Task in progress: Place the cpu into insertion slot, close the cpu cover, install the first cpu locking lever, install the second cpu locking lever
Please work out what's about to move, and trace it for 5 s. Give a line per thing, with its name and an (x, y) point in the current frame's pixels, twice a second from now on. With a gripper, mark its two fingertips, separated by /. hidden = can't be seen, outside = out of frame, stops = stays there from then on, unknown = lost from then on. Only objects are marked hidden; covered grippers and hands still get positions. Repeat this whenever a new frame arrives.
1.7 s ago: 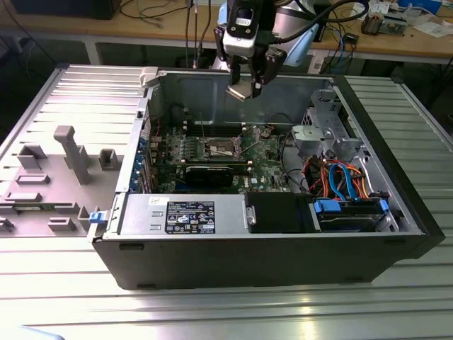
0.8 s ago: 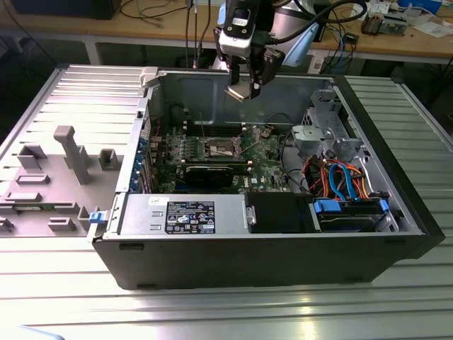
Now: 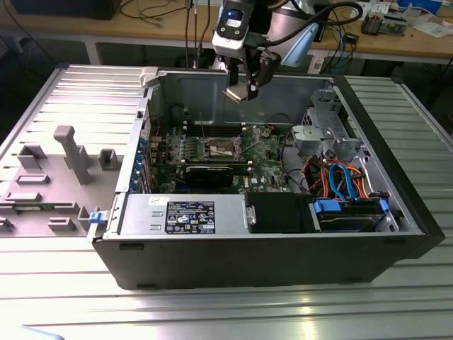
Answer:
silver CPU chip: (240, 91) (239, 93) (239, 94) (238, 96) (238, 97) (237, 99) (237, 100) (236, 102) (235, 103) (234, 105) (233, 106)
gripper: (250, 98)/(234, 87) (248, 100)/(233, 88) (248, 102)/(234, 90) (247, 104)/(235, 91) (246, 107)/(236, 94) (245, 108)/(236, 94) (245, 108)/(235, 95) (244, 109)/(235, 95) (242, 111)/(234, 97) (240, 113)/(234, 99) (238, 115)/(234, 101)

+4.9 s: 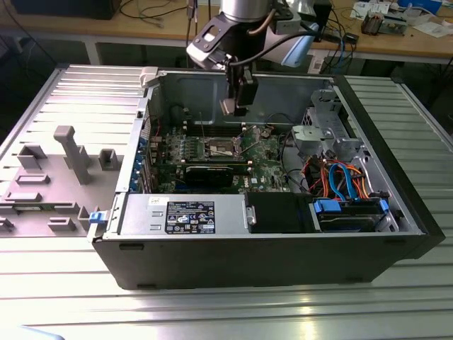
silver CPU chip: (233, 106) (232, 107) (232, 108) (231, 109) (231, 110) (230, 111) (230, 113) (230, 115) (230, 118) (230, 120) (230, 122)
gripper: (239, 115)/(234, 100) (237, 117)/(233, 103) (236, 118)/(233, 103) (235, 118)/(233, 103) (235, 118)/(233, 103) (235, 119)/(233, 104) (234, 122)/(232, 107) (234, 124)/(232, 109) stops

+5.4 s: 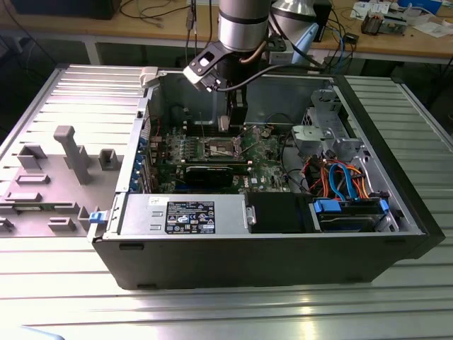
silver CPU chip: (230, 123) (230, 124) (230, 124) (230, 125) (229, 126) (229, 127) (228, 127) (228, 128) (228, 129) (227, 131) (225, 133)
gripper: (233, 132)/(231, 117) (233, 132)/(231, 118) (233, 132)/(231, 118) (233, 134)/(231, 119) (232, 136)/(231, 122) (232, 137)/(231, 122) (232, 137)/(231, 123) (231, 137)/(229, 123) (230, 137)/(229, 123) (229, 140)/(228, 125) (227, 143)/(226, 129)

